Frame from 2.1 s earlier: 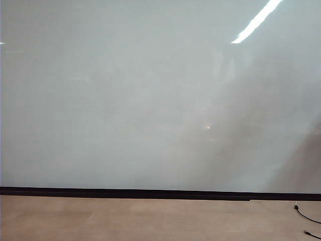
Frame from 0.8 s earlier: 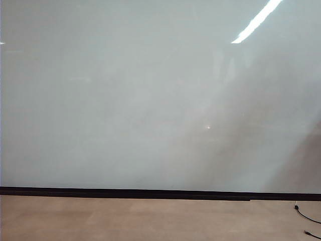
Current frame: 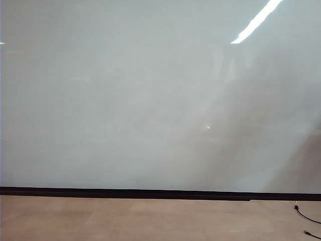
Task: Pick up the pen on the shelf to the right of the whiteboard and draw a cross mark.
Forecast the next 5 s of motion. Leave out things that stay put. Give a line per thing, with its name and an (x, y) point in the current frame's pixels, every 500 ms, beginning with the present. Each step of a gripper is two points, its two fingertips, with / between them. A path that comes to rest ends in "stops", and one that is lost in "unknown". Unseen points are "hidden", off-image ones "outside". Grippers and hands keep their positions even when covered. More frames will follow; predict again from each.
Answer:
white marker pen with black tip: hidden hidden hidden hidden hidden (279, 57) (217, 63) (180, 61) (159, 55) (161, 62) (171, 74)
robot's right gripper: outside outside outside outside outside (312, 39)/(316, 40) (225, 51)/(228, 53) (164, 60)/(166, 61) (157, 51)/(160, 53) (161, 54)/(164, 56) (176, 71)/(179, 72)

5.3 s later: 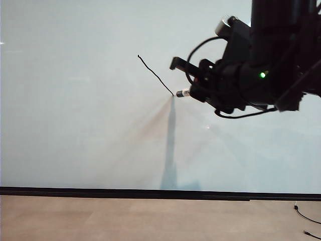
white marker pen with black tip: (188, 92) (167, 92) (146, 91) (150, 85) (161, 72) (174, 56) (185, 44) (200, 37) (249, 54) (272, 72) (292, 82)
robot's right gripper: (193, 89)/(195, 90) (205, 101)/(208, 102) (151, 87)/(154, 87) (155, 82)/(158, 81) (166, 66)/(169, 66) (176, 52)/(179, 52) (195, 27)/(197, 26) (194, 24)/(197, 23) (264, 44)/(268, 43) (283, 62)/(287, 61) (310, 67)/(314, 66)

